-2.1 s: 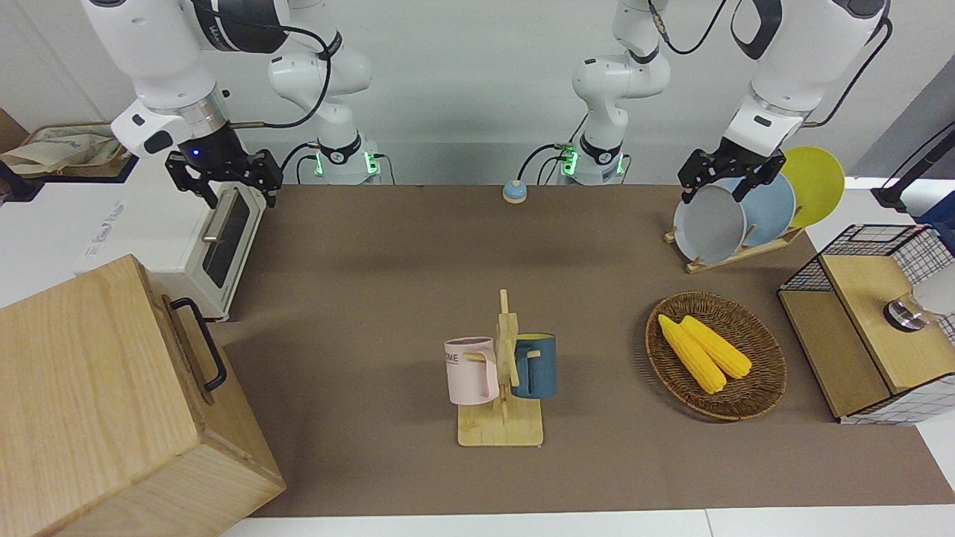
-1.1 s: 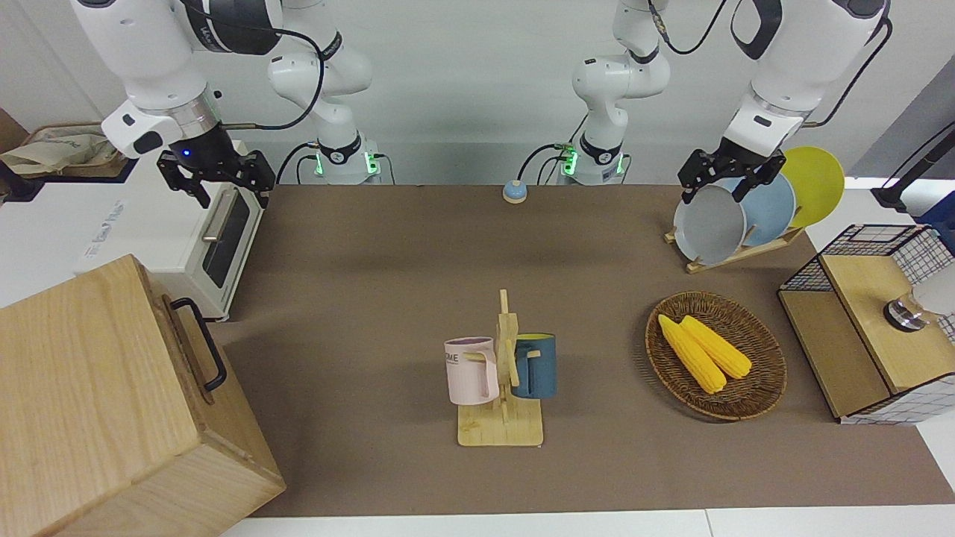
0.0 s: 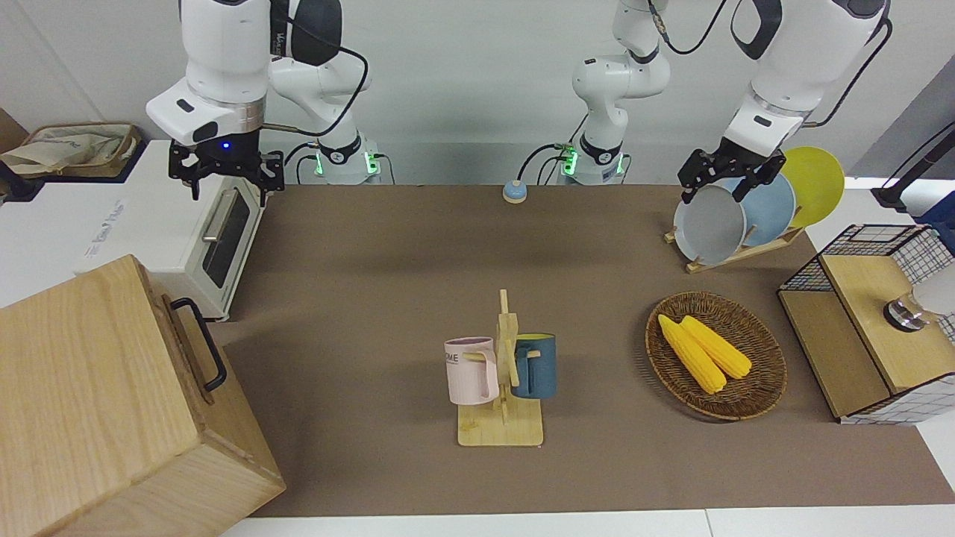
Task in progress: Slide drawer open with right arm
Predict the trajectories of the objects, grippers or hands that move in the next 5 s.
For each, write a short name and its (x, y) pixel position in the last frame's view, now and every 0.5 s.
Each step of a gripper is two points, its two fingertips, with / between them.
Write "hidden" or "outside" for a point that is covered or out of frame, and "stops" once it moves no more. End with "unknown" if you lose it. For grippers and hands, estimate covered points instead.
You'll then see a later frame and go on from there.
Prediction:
robot's right gripper: (200, 196)/(261, 203) (202, 190)/(263, 203) (219, 203)/(271, 223) (206, 233)/(252, 254) (207, 264)/(246, 282) (202, 287)/(237, 309) (182, 313)/(214, 332) (193, 324)/(223, 342) (197, 324)/(223, 344) (188, 329)/(216, 350) (186, 342)/(202, 353)

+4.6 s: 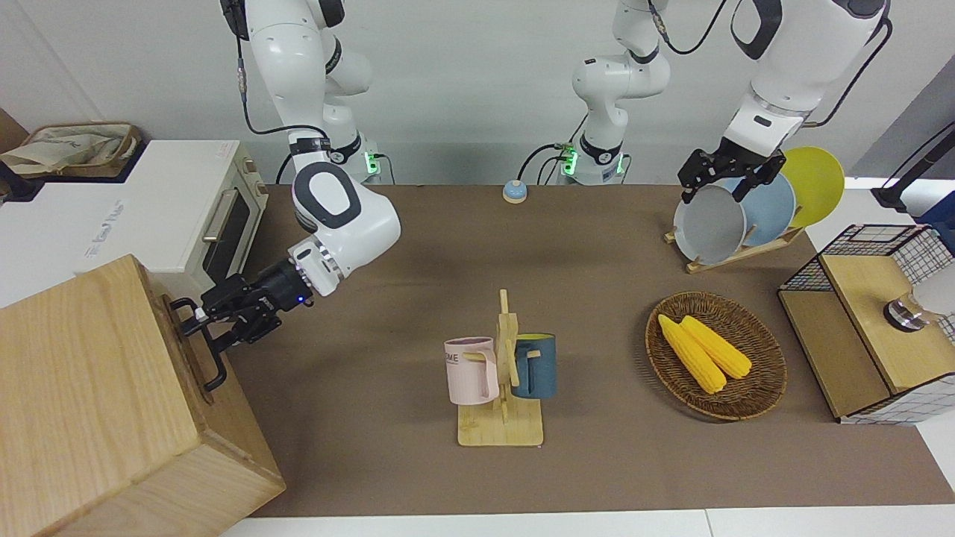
wooden drawer with black handle: (107, 400) (107, 400) (107, 400) (115, 396) (139, 384) (171, 367) (197, 354) (222, 343) (242, 333) (254, 326) (260, 323)
small green packet: hidden hidden hidden hidden hidden (191, 345) (218, 331) (245, 317) (267, 306) (280, 298) (287, 295)
robot's right gripper: (185, 331)/(212, 350) (188, 343)/(203, 353) (194, 346)/(200, 351) (198, 345)/(204, 349) (227, 329)/(232, 334) (263, 311)/(267, 315) (290, 296)/(294, 301) (316, 283)/(319, 288) (337, 271)/(340, 276) (352, 263)/(354, 268) (358, 260)/(360, 265)

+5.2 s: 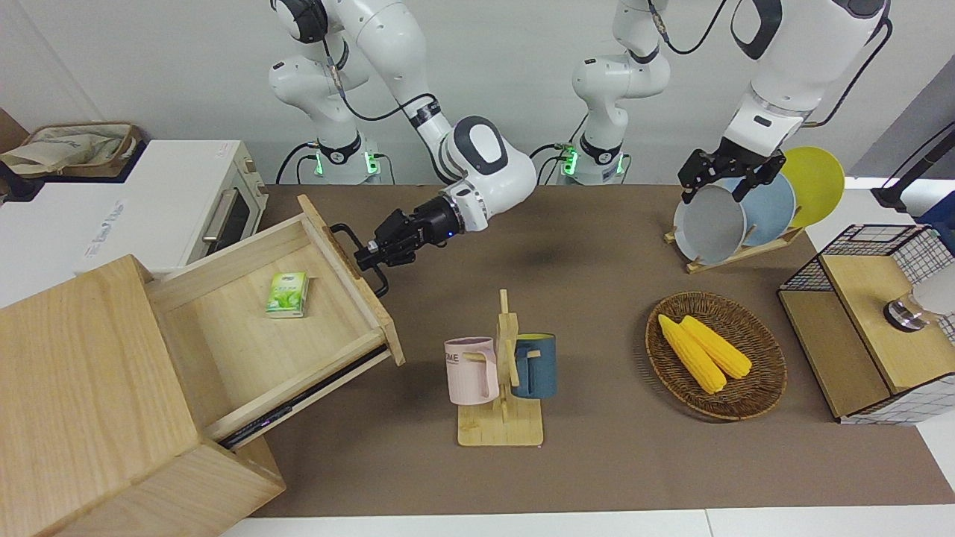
robot's right gripper: (358, 260)/(360, 265) (355, 239)/(365, 264) (364, 227)/(381, 259) (376, 221)/(400, 252) (375, 209)/(407, 236) (350, 193)/(392, 216) (324, 175)/(375, 194) (281, 172)/(337, 184) (242, 179)/(299, 185) (236, 192)/(290, 195) (226, 206)/(280, 203)

